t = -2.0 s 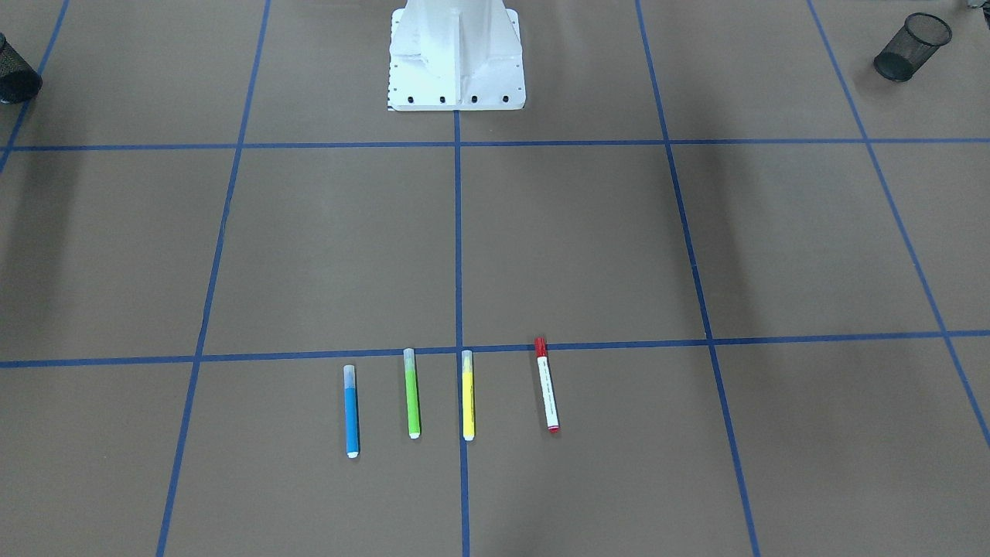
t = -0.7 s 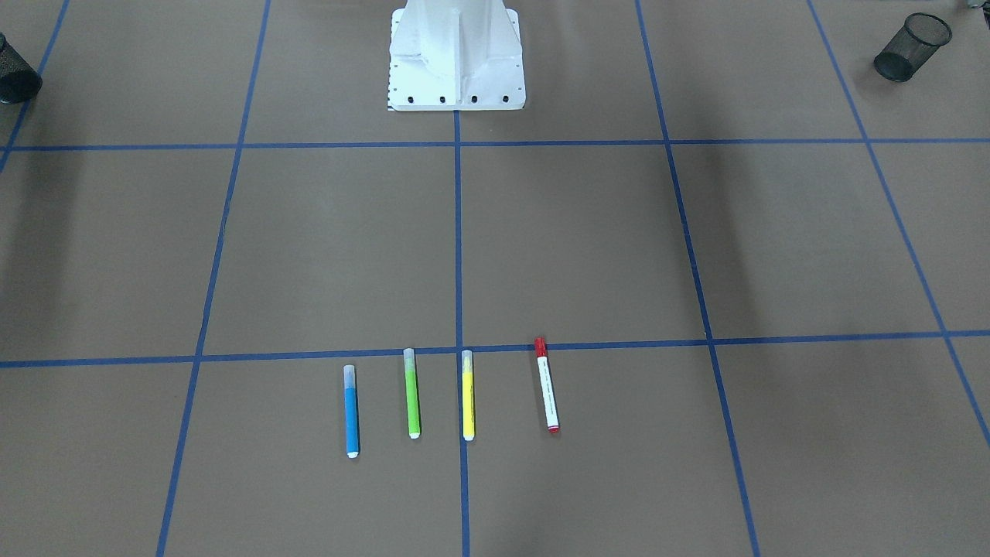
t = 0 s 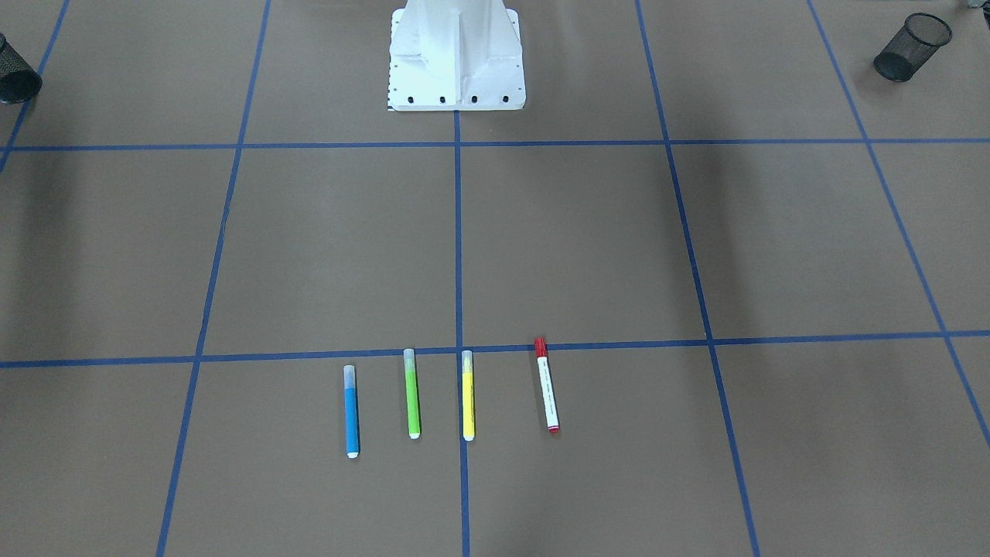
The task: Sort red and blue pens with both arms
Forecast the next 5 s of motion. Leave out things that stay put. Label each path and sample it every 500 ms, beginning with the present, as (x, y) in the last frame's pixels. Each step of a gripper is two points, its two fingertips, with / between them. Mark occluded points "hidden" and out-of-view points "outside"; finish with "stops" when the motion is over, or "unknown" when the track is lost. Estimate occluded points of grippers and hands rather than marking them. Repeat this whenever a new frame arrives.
robot's left gripper: outside outside/(980, 260) (900, 330)/(825, 320) (714, 365)/(646, 362) (605, 359)/(544, 361) (575, 363)/(520, 364) (559, 361)/(514, 362) (557, 364)/(520, 365) (554, 367)/(527, 367) (542, 365)/(533, 366) (550, 372)/(540, 373)
robot's right gripper: outside outside outside outside (81, 332)/(6, 344) (133, 332)/(61, 345) (149, 344)/(80, 356) (156, 348)/(86, 359) stops

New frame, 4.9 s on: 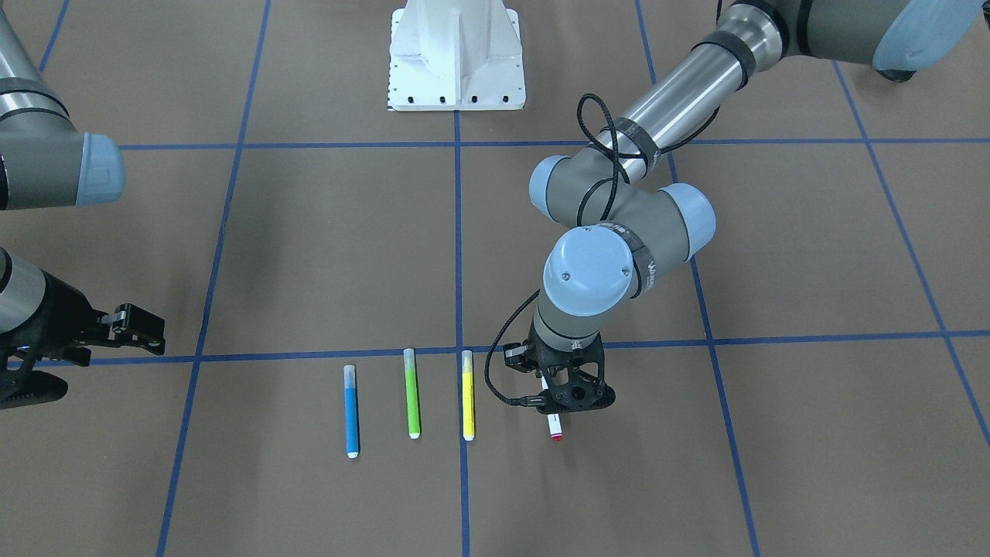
white marker with red cap: (549, 391) (586, 412) (621, 430) (633, 434) (640, 437) (641, 437) (642, 438) (642, 438) (668, 426) (697, 413) (733, 397)
blue pen: (351, 412) (351, 412) (351, 412) (351, 412) (351, 412) (351, 412) (351, 412) (351, 412) (305, 416) (254, 421) (212, 425)
robot's left gripper: (547, 370)/(537, 371) (576, 385)/(566, 386) (617, 405)/(606, 406) (634, 411)/(623, 412) (637, 413)/(626, 414) (637, 413)/(627, 415) (638, 413)/(627, 415) (638, 413)/(627, 415) (639, 413)/(628, 415) (652, 404)/(641, 405) (726, 372)/(715, 373)
robot's right gripper: (159, 349)/(90, 360) (226, 352)/(157, 358) (319, 369)/(255, 375) (349, 380)/(294, 387) (355, 385)/(309, 395) (360, 379)/(317, 390) (361, 378)/(327, 388) (358, 379)/(336, 386) (356, 385)/(345, 388) (321, 396)/(309, 399) (196, 385)/(183, 388)

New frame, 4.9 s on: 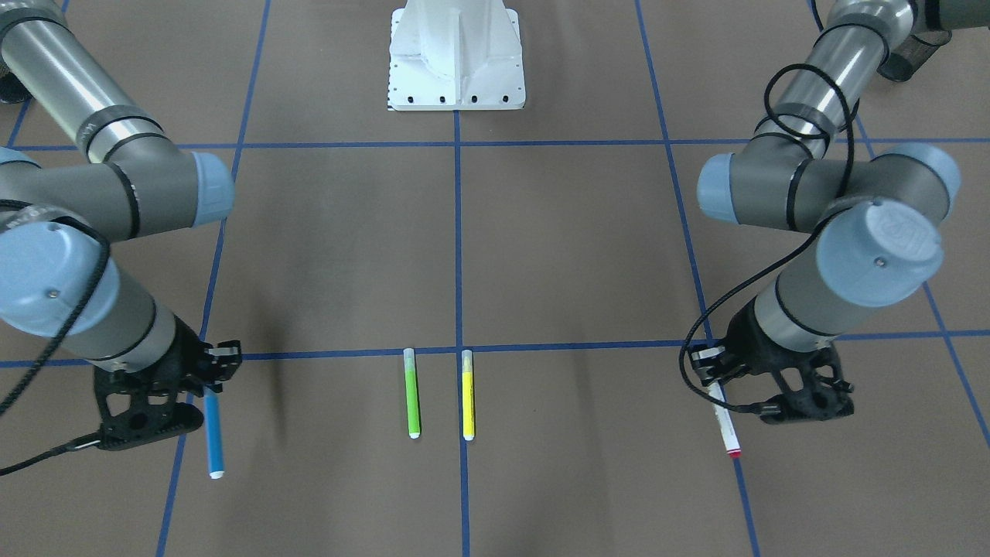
white marker with red cap: (721, 402) (786, 372) (848, 341) (890, 295) (931, 250) (957, 213) (955, 191) (954, 177) (953, 172) stops
robot's left gripper: (712, 379)/(701, 380) (769, 345)/(758, 345) (851, 313)/(838, 312) (942, 277)/(928, 277) (958, 238)/(945, 237) (955, 187)/(942, 187) (955, 170)/(942, 170) (953, 160)/(940, 160) stops
robot's right gripper: (222, 388)/(209, 391) (91, 368)/(77, 372) outside outside outside outside outside outside outside outside outside

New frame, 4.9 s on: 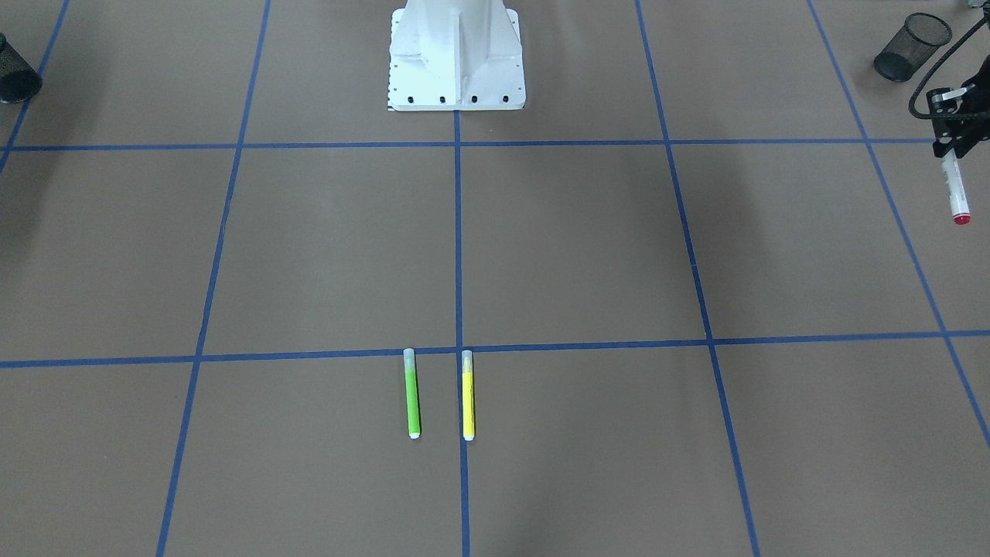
white marker with red cap: (951, 167) (951, 166) (951, 164) (951, 162) (961, 154) (970, 145) hidden hidden hidden hidden hidden
robot's left gripper: (951, 154)/(938, 154) (951, 153)/(938, 153) (951, 152)/(938, 151) (950, 150)/(936, 150) (949, 149)/(936, 148) (959, 137)/(946, 138) outside/(981, 107) outside outside outside outside

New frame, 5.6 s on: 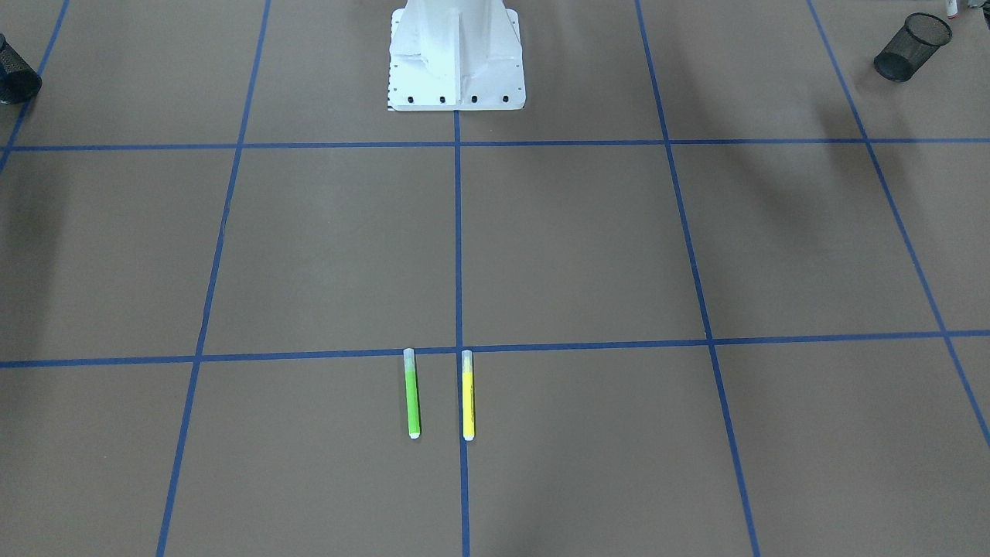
white marker with red cap: (954, 0) (950, 0) (942, 3) (932, 13) (922, 29) (913, 43) stops
robot's left gripper: outside outside outside outside outside/(943, 4) outside/(978, 12) outside outside outside outside outside

